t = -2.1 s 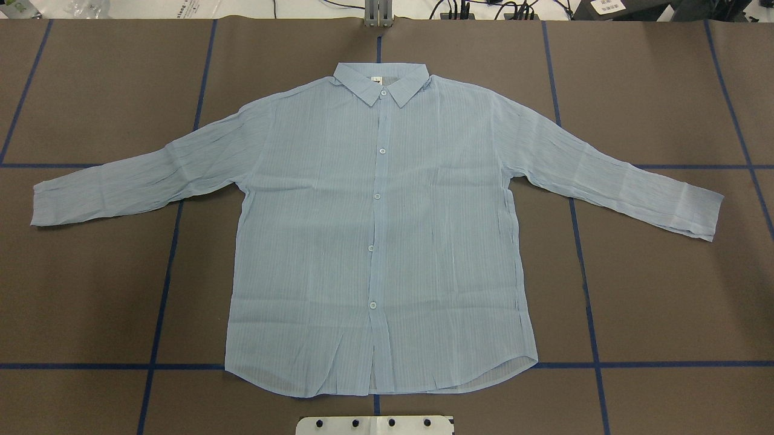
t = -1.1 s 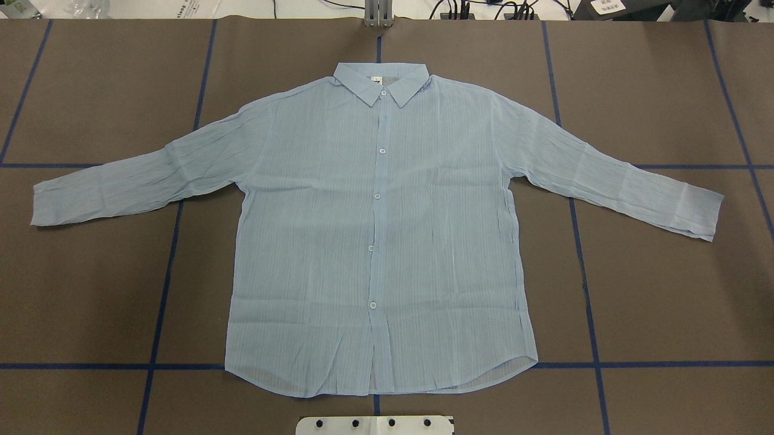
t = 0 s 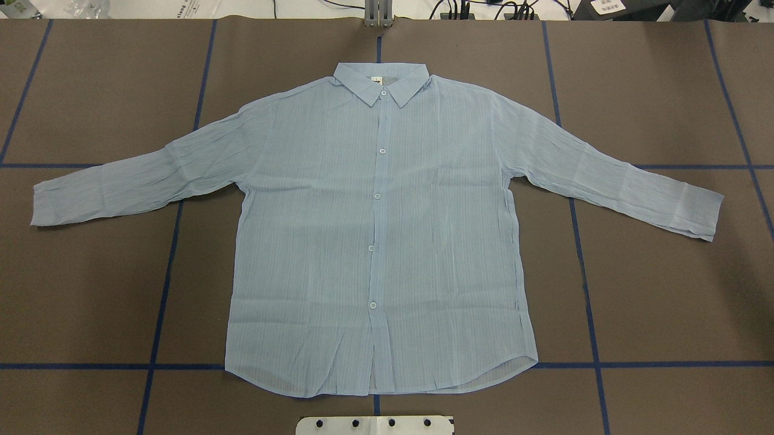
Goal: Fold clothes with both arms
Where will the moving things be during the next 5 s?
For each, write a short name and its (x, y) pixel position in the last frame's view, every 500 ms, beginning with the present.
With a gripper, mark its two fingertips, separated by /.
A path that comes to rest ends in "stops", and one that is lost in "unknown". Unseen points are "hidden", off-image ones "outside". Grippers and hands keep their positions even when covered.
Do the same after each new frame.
robot's right gripper: (772, 153)/outside (732, 191)/outside (711, 209)/(755, 208) (700, 219)/(743, 217) (690, 221)/(730, 220) (689, 223)/(727, 221) (695, 229)/(730, 228) (698, 230)/(723, 229) (695, 227)/(718, 226) (697, 228)/(719, 227) (710, 229)/(711, 229)

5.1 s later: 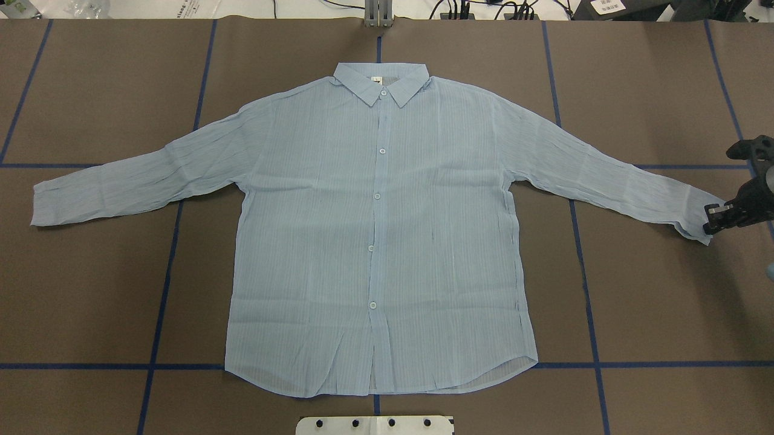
light blue shirt: (377, 226) (377, 225) (372, 225) (366, 226) (362, 227) (357, 229) stops
robot's right gripper: (711, 229)/(711, 229) (707, 213)/(707, 213) (662, 168)/(663, 168) (536, 106)/(537, 106) (398, 94)/(399, 94) (346, 110)/(346, 110) (330, 127)/(330, 127) (320, 142)/(320, 141) (305, 150)/(306, 150) (300, 156)/(301, 155) (275, 162)/(309, 148)

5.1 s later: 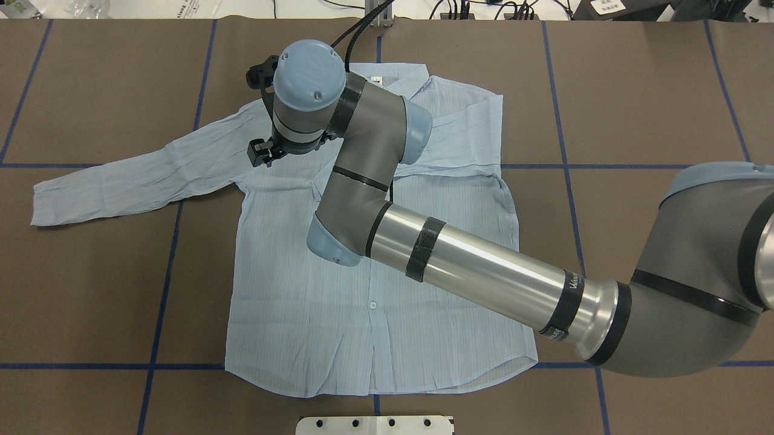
robot's right gripper: (273, 162)/(314, 148) (299, 166)/(344, 165) (323, 175)/(365, 178) (338, 180)/(376, 183) (349, 185)/(370, 187) (358, 187)/(371, 189) (359, 187)/(375, 189) (361, 188)/(374, 190) (366, 189)/(369, 189) (362, 186)/(362, 186) (337, 169)/(337, 169)

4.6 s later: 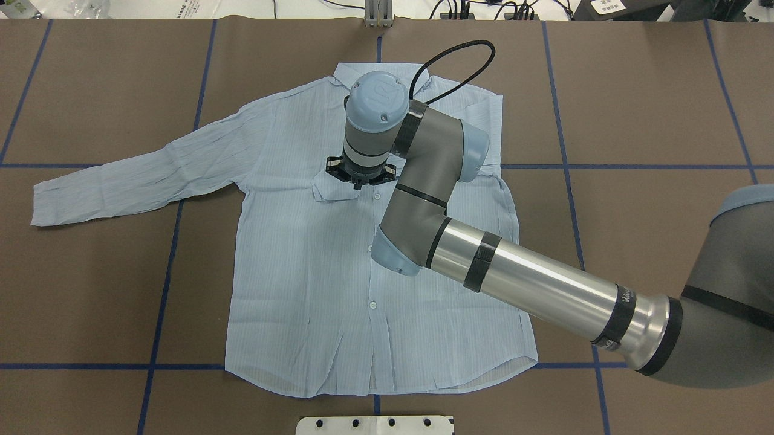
robot's left gripper: outside outside outside outside outside outside outside outside/(35, 185) (4, 211)/(40, 201) (17, 217)/(43, 210) (23, 221)/(47, 215)
robot's right gripper: (359, 185)/(359, 185) (334, 166)/(334, 166) (313, 146)/(313, 146) (293, 137)/(294, 137) (269, 128)/(305, 132) (278, 118)/(326, 124) (352, 113)/(400, 118) (436, 123)/(484, 121) (446, 125)/(495, 123) stops

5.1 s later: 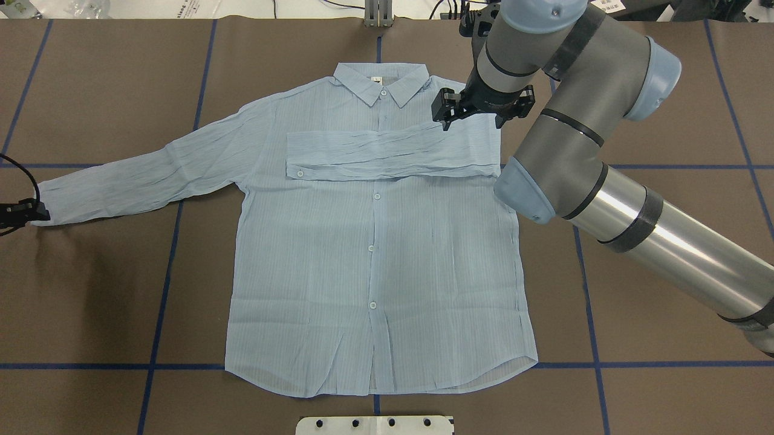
light blue shirt: (354, 231) (354, 231) (354, 231) (354, 231) (354, 231) (354, 231) (354, 231) (355, 231) (362, 232) (370, 234) (377, 236)
robot's left gripper: (23, 221)/(47, 215) (25, 219)/(47, 214) (26, 218)/(47, 213) (28, 219)/(47, 215) (30, 220)/(48, 216) (31, 221)/(49, 217) (36, 220)/(44, 218) (48, 212)/(48, 212) (89, 166)/(89, 166) (172, 91)/(172, 91) (282, 62)/(282, 61)
robot's right gripper: (447, 126)/(495, 124) (446, 127)/(494, 125) (446, 128)/(494, 125) (446, 128)/(494, 125) (446, 128)/(494, 125) (446, 128)/(494, 125) (446, 128)/(494, 125) (449, 129)/(497, 126) (484, 144)/(534, 142) (547, 160)/(598, 154) (576, 163)/(628, 158)

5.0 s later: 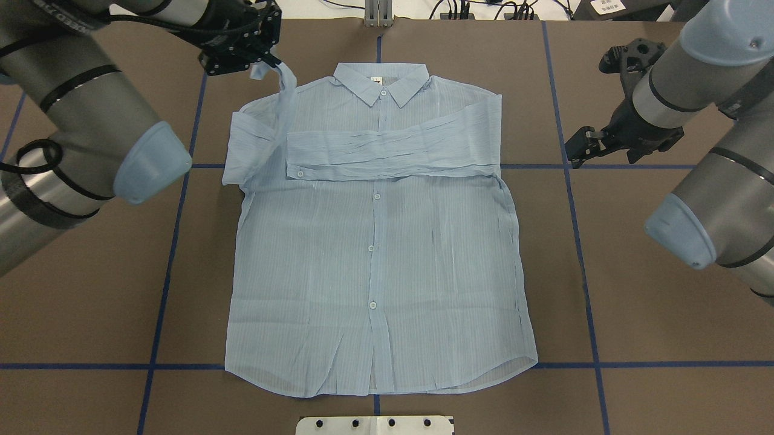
robot's left gripper: (278, 61)/(278, 61) (357, 69)/(357, 69) (390, 115)/(390, 114) (444, 175)/(445, 174) (447, 210)/(467, 196) (379, 211)/(421, 190) (288, 220)/(335, 207) (244, 232)/(292, 222) (241, 233)/(288, 223) stops
robot's right gripper: (576, 163)/(628, 158) (581, 165)/(634, 159) (581, 165)/(633, 159) (578, 164)/(630, 159) (575, 164)/(627, 159) (558, 178)/(609, 174) (531, 229)/(579, 228) (505, 312)/(554, 311) (509, 343)/(556, 342) (514, 349)/(553, 348) (518, 353)/(544, 352)

